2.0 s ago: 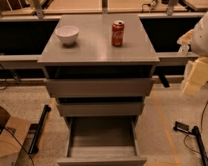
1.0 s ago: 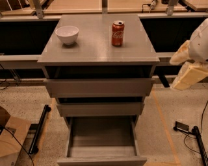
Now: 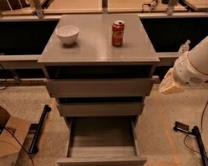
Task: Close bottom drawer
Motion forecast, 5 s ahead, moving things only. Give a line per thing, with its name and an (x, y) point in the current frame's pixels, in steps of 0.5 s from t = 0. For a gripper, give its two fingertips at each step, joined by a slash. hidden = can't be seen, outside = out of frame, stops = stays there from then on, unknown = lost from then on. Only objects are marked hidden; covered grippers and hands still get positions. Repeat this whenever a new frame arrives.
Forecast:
robot gripper: (160, 92)/(160, 86) (149, 104)/(149, 98) (139, 127)/(138, 122) (134, 143)/(134, 139) (132, 154)/(131, 150) (129, 150)/(128, 146) (127, 149)/(125, 146) (126, 154)/(124, 151) (123, 161)/(122, 158) (121, 165)/(119, 163) (120, 165)/(118, 163)

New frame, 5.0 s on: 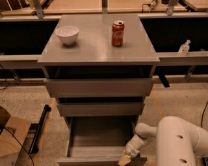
gray wooden drawer: (102, 141) (102, 141) (102, 141) (102, 141) (102, 141) (102, 141) (102, 141) (102, 141) (102, 141) (102, 140) (102, 137)

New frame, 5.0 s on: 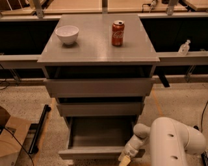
gray wooden drawer: (102, 137) (102, 136) (102, 136) (102, 136) (102, 136) (102, 135) (102, 135) (102, 134) (102, 132) (101, 130) (101, 127)
robot gripper: (121, 165)/(119, 163) (120, 161)/(119, 157) (120, 154)/(118, 151) (120, 151)/(119, 148) (121, 152)/(119, 149) (121, 154)/(119, 152) (119, 160)/(117, 157) (120, 158)/(118, 156) (120, 156)/(118, 153) (119, 153)/(118, 151) (119, 151)/(117, 148)

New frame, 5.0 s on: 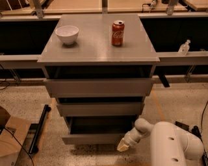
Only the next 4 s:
gray wooden drawer: (101, 127) (101, 127) (101, 126) (101, 125) (101, 123) (101, 123) (101, 122) stops
robot gripper: (119, 151)/(117, 148) (117, 147)/(116, 144) (116, 140)/(115, 138) (115, 137)/(114, 134) (114, 133)/(114, 131) (113, 133)/(113, 131) (112, 132)/(111, 130) (111, 130)/(111, 128) (111, 129)/(111, 127)

